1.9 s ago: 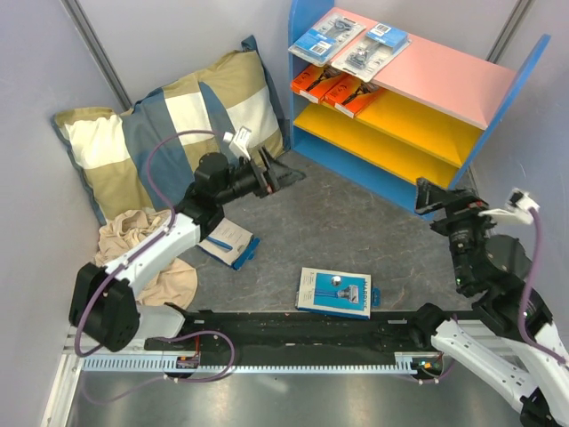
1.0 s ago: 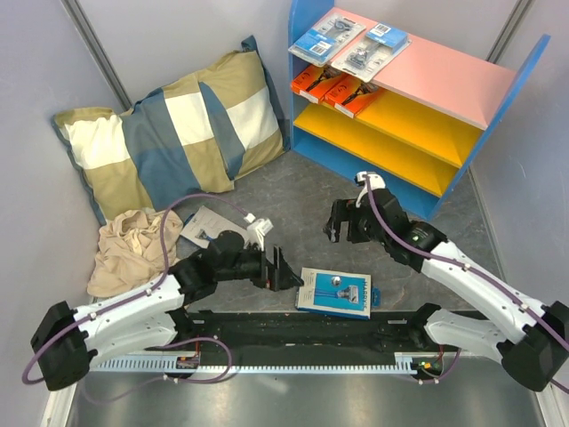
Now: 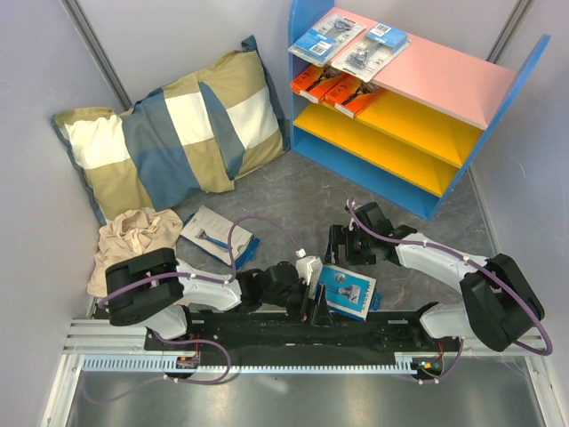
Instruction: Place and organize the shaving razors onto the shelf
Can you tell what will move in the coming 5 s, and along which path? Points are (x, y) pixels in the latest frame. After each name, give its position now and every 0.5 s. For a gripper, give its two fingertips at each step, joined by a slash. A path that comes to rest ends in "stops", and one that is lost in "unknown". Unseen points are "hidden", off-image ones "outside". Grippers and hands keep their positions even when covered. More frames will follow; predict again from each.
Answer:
blue Harry's razor box: (340, 290) (338, 287) (329, 300) (325, 304) (329, 302) (329, 285) (324, 282) (316, 271) (348, 199) (416, 175) (439, 167)
robot's left gripper: (318, 315)/(335, 323) (304, 288)/(323, 289) (304, 295)/(322, 295) (297, 310)/(315, 308) (317, 313)/(319, 313) (316, 296)/(318, 296) (311, 294)/(313, 294) (287, 251)/(305, 252) (288, 207)/(306, 210) (338, 192)/(346, 200) (373, 189)/(381, 200)
robot's right gripper: (324, 263)/(349, 263) (322, 270)/(344, 271) (329, 289)/(346, 292) (331, 300)/(345, 303) (330, 296)/(349, 300) (326, 282)/(345, 284) (330, 276)/(334, 276) (324, 265)/(327, 263) (363, 195)/(368, 194) (442, 179)/(444, 182) (443, 177)/(445, 180)

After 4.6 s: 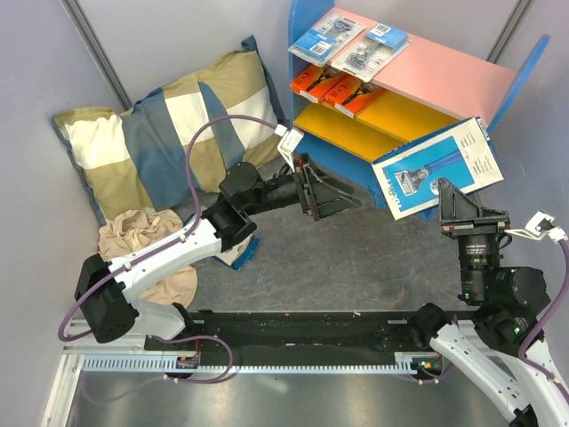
blue Harry's razor box: (437, 168) (441, 166) (445, 167) (437, 168) (399, 172) (374, 173) (382, 155) (401, 130) (400, 121) (400, 114) (399, 110)
robot's left gripper: (353, 188)/(359, 199) (380, 190)/(388, 200) (397, 190)/(402, 197) (401, 192)/(403, 195) (362, 194)/(364, 194) (346, 198)/(347, 195) (356, 182)/(358, 178) (380, 151)/(383, 145) (387, 141)/(391, 134) (387, 131)/(391, 123) (387, 131)/(395, 113)
robot's right gripper: (441, 178)/(443, 181) (445, 177)/(446, 180) (446, 178)/(448, 181) (447, 176)/(449, 182) (451, 179)/(455, 190) (458, 180)/(462, 192) (468, 181)/(472, 194) (486, 184)/(490, 196) (493, 186)/(496, 198) (498, 188)/(501, 202) (504, 192)/(506, 205)

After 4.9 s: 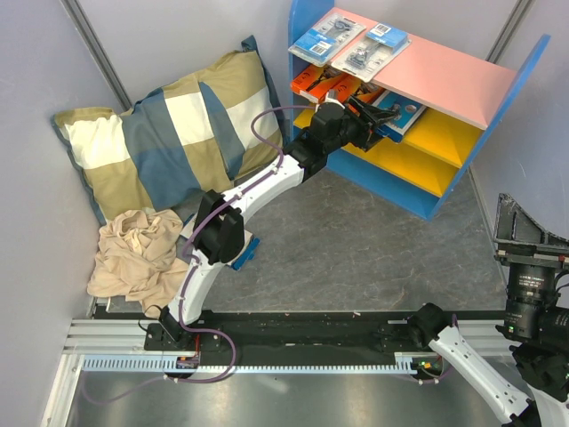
white razor box with blue edges: (220, 238) (220, 238) (220, 238) (220, 238) (220, 238) (220, 238) (220, 238) (220, 238) (220, 236) (225, 228) (239, 219)
robot's left gripper: (387, 131)/(395, 114) (383, 145)/(396, 124) (374, 136)/(387, 121) (357, 153)/(372, 141) (276, 130)/(292, 121) (228, 205)/(247, 193) (220, 261)/(240, 242) (215, 275)/(229, 254) (219, 261)/(225, 250) (223, 250)/(223, 250) (232, 239)/(232, 239)
robot's right gripper: (503, 191)/(505, 205) (501, 192)/(504, 205) (500, 192)/(502, 205) (492, 190)/(496, 202) (422, 172)/(440, 182) (315, 188)/(338, 190) (288, 220)/(307, 221) (284, 228)/(302, 228) stops

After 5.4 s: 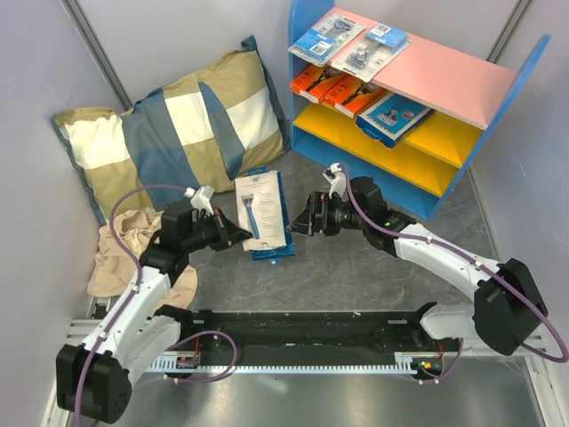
white razor box with blue edges: (263, 213) (297, 221) (305, 224) (383, 194) (460, 185) (465, 188) (468, 189) (446, 187) (423, 186) (401, 184) (412, 162)
robot's left gripper: (250, 234)/(250, 234) (279, 238)/(279, 238) (266, 216)/(282, 219) (270, 196)/(286, 200) (348, 200)/(357, 206) (402, 194)/(407, 200) (420, 205)/(422, 207) (415, 206)/(415, 207) (370, 201)/(370, 201) (365, 199)/(366, 199) (380, 175)/(381, 175)
robot's right gripper: (288, 229)/(306, 228) (295, 228)/(306, 227) (301, 227)/(307, 226) (353, 191)/(359, 191) (457, 186)/(460, 190) (460, 189)/(462, 192) (464, 190)/(466, 193) (466, 188)/(471, 197) (474, 189)/(480, 202) (485, 190)/(491, 204) (500, 195)/(503, 210)

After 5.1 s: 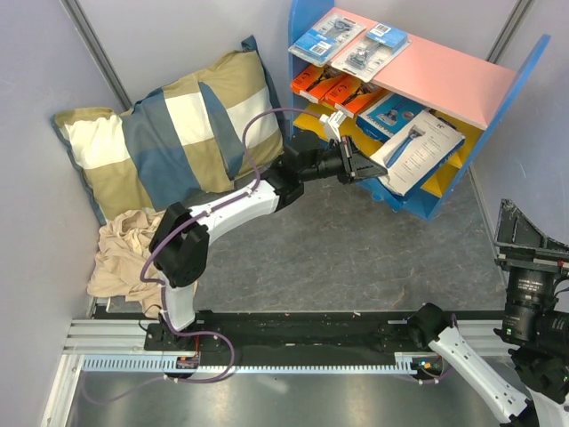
white razor box with blue edges: (415, 157) (431, 145) (442, 141) stops
robot's left gripper: (386, 172)/(386, 171) (409, 152)/(410, 151) (421, 150)/(422, 150) (420, 153)/(434, 145) (416, 157)/(434, 148) (417, 151)/(437, 143) stops
robot's right gripper: (505, 197)/(508, 212) (512, 201)/(514, 217) (523, 205)/(524, 221) (523, 208)/(525, 223) (516, 206)/(520, 221) (472, 189)/(489, 204) (387, 171)/(396, 171) (377, 173)/(377, 173) (395, 178)/(395, 178) (416, 177)/(416, 177) (425, 175)/(425, 175)

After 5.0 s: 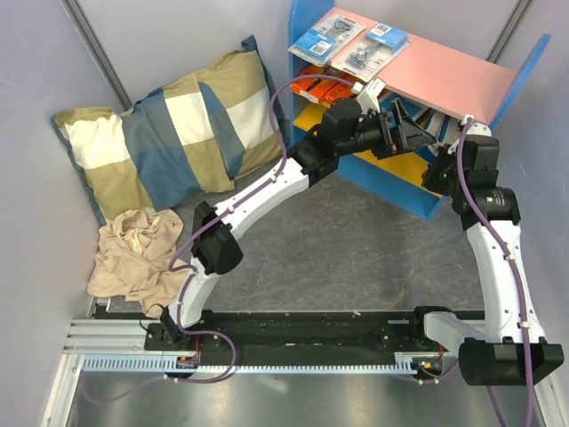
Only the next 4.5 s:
robot's left gripper: (414, 148)/(435, 140) (409, 151)/(431, 144) (382, 161)/(392, 159) (371, 151)/(371, 151) (380, 153)/(380, 153) (390, 152)/(390, 152) (363, 172)/(378, 171) (285, 164)/(309, 162) (239, 194)/(266, 188) (231, 228)/(257, 221)
robot's right gripper: (425, 175)/(425, 175) (431, 173)/(431, 173) (432, 172)/(432, 172) (431, 171)/(431, 171) (430, 170)/(430, 170) (428, 170)/(428, 170) (417, 169)/(423, 170) (402, 167)/(434, 171) (393, 182)/(422, 186) (381, 217)/(406, 223)

